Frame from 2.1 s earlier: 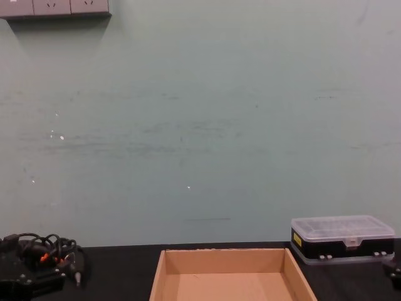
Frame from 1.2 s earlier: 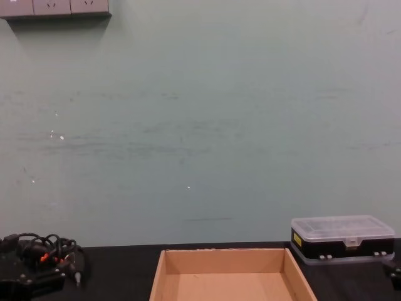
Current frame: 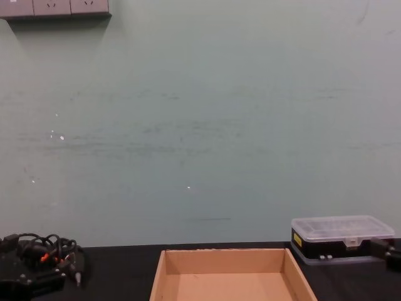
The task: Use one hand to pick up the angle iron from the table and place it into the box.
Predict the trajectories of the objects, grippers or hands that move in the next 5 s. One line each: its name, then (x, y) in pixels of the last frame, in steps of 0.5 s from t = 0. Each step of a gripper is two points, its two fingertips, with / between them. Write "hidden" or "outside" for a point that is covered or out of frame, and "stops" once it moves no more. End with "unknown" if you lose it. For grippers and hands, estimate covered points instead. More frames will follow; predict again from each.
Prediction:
silver angle bracket: hidden hidden hidden hidden hidden hidden hidden hidden (372, 285) (295, 224) (262, 218)
robot's right gripper: (377, 246)/outside outside/(389, 277) outside outside outside outside outside outside outside (302, 206)/(304, 202) (262, 209)/(264, 206)

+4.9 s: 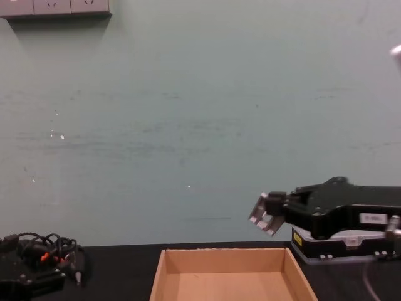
silver angle bracket: (268, 214) (247, 239) (245, 275) (242, 289) (231, 298) stops
robot's right gripper: (269, 204)/(272, 201) (241, 226)/(243, 223) (238, 266)/(240, 264) (236, 275)/(238, 272) (230, 278)/(239, 270) (224, 285)/(245, 265) (225, 283)/(249, 259) (227, 270)/(247, 240) outside/(258, 299) outside outside

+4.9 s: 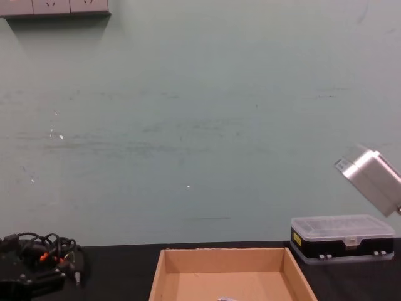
silver angle bracket: hidden hidden hidden hidden hidden hidden hidden hidden (235, 272) (236, 234) (235, 224)
robot's right gripper: outside outside outside outside outside outside outside outside (245, 265)/(248, 259) (245, 209)/(248, 206) (231, 228)/(235, 226)

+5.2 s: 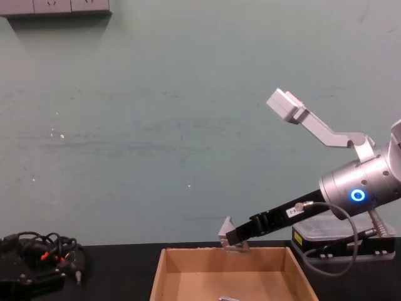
silver angle bracket: (232, 237) (221, 266) (214, 287) (216, 290) stops
robot's right gripper: (230, 240)/(234, 238) (227, 243)/(231, 242) (220, 245)/(235, 240) (217, 244)/(242, 234) (222, 238)/(244, 222) (235, 283)/(253, 248) outside outside outside outside outside

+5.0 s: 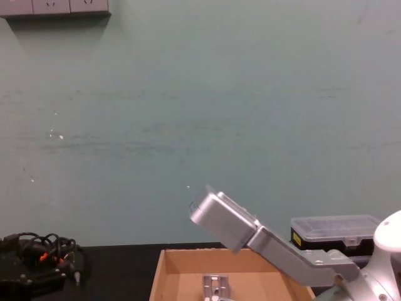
silver angle bracket: hidden hidden hidden hidden hidden (181, 277) (206, 268) (230, 260) (243, 275) (239, 296) (239, 296)
robot's right gripper: outside outside outside outside outside (177, 260)/(187, 242) (219, 226)/(232, 217) (227, 248)/(241, 240) (225, 250)/(241, 241) (220, 252)/(248, 238) (215, 247)/(243, 231)

